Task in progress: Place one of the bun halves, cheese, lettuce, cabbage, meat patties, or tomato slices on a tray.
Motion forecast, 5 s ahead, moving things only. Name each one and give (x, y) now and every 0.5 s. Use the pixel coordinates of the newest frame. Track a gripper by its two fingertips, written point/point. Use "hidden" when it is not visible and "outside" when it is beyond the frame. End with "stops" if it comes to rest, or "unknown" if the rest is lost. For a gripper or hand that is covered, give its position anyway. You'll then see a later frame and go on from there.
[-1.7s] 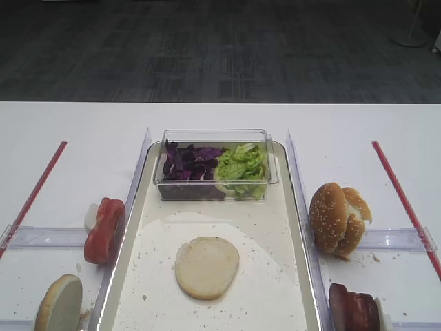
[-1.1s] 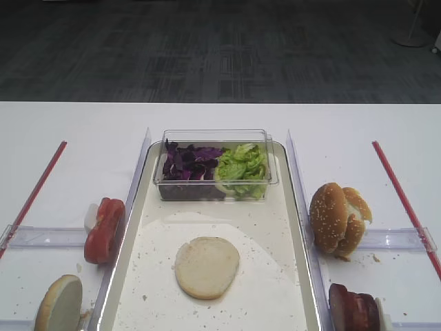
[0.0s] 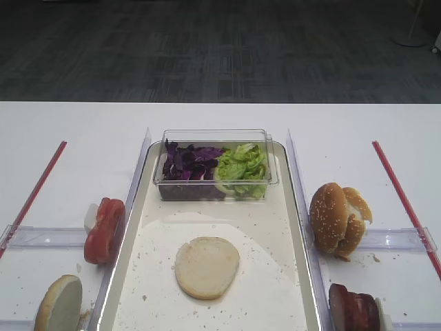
robot's right gripper: outside outside (395, 108)/(436, 107) (371, 133)/(408, 133) (368, 133)/(404, 132) (347, 131)/(379, 131) (298, 140)/(328, 136) (249, 155)/(278, 146) (234, 157)/(261, 146) (224, 148)/(251, 139) (228, 163)/(252, 154)

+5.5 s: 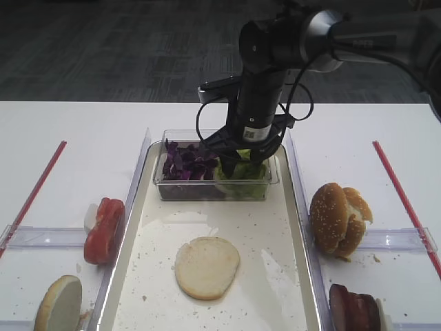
green lettuce leaf: (243, 159) (243, 160) (243, 161) (243, 163) (243, 165) (243, 164) (239, 153) (230, 141) (223, 132) (220, 147) (218, 188)
robot's right gripper: (229, 172)/(252, 164) (231, 171)/(250, 163) (233, 170)/(252, 162) (233, 176)/(252, 168) (236, 173)/(247, 169) (241, 171)/(244, 170) (240, 150)/(242, 149) (227, 129)/(230, 129) (225, 130)/(228, 129) (219, 102)/(222, 101) (203, 162)/(206, 161)

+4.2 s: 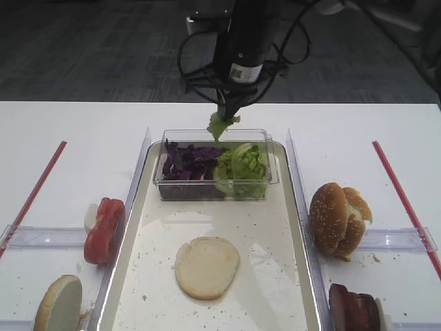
green lettuce leaf: (221, 125) (219, 167) (216, 208) (210, 235) (202, 249) (201, 264) (201, 266) (206, 265) (210, 271) stops
robot's right gripper: (222, 116)/(225, 116) (212, 121)/(215, 121) (206, 201)/(210, 200) (209, 220)/(212, 218) (199, 236)/(202, 234) (199, 254)/(202, 252) (198, 255)/(201, 254) (204, 254)/(207, 252) (193, 259)/(216, 246) (183, 264)/(224, 239) (190, 267)/(230, 240)

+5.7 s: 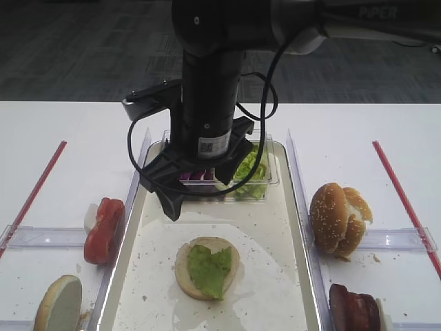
robot's right gripper: (175, 211)/(213, 185) (207, 189)/(242, 167) (276, 152)/(311, 141) (354, 133)/(392, 127) (403, 128)/outside (400, 127)/outside (421, 103)/outside outside outside outside outside

